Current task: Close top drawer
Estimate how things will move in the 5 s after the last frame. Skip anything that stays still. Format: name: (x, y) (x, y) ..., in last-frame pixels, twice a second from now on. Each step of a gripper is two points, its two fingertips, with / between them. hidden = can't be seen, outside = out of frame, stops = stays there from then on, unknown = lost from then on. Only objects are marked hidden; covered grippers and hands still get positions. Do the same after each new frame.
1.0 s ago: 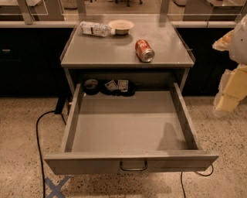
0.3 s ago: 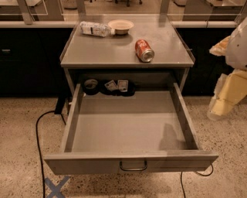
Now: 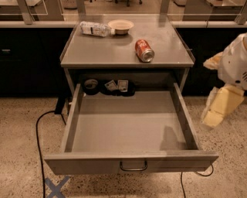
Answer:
grey drawer with metal handle: (129, 128) (129, 128) (129, 128) (129, 128) (129, 128) (129, 128) (129, 128) (129, 127) (129, 125) (129, 125) (129, 119)
black tape roll: (91, 87) (91, 87) (91, 87) (91, 87) (91, 87) (91, 87) (91, 87) (91, 86) (91, 85) (91, 85) (92, 80)
black item with white labels: (118, 88) (118, 88) (118, 88) (118, 88) (118, 88) (118, 88) (118, 88) (118, 87) (118, 86) (118, 86) (118, 81)
robot gripper with yellow fingers: (204, 64)/(205, 127) (192, 85)/(192, 149) (179, 104)/(183, 172) (177, 108)/(181, 178) (166, 130)/(172, 191) (156, 150)/(162, 196) (149, 162)/(154, 196) (149, 160)/(154, 196) (149, 156)/(151, 196) (148, 155)/(150, 196) (146, 144)/(146, 191)

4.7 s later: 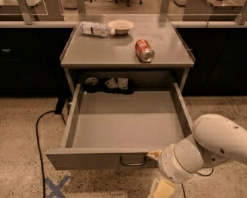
grey drawer with metal handle: (129, 124) (128, 116) (128, 113) (128, 113) (128, 110) (127, 106) (127, 101) (127, 99) (126, 95) (126, 92) (126, 90)
black tape roll: (91, 84) (93, 78) (93, 76) (93, 76) hidden hidden hidden hidden hidden hidden hidden
black item with white labels: (118, 85) (118, 79) (118, 77) (118, 77) (118, 74) (118, 71) hidden hidden hidden hidden hidden
robot gripper with yellow fingers: (147, 154)/(149, 196) (146, 139)/(144, 188) (146, 134)/(142, 185) (148, 137)/(144, 182) (150, 132)/(144, 173) (153, 123)/(144, 160) (147, 113)/(139, 146) (143, 110)/(136, 141) (147, 100)/(138, 128) (151, 92)/(141, 117) (147, 89)/(138, 112)

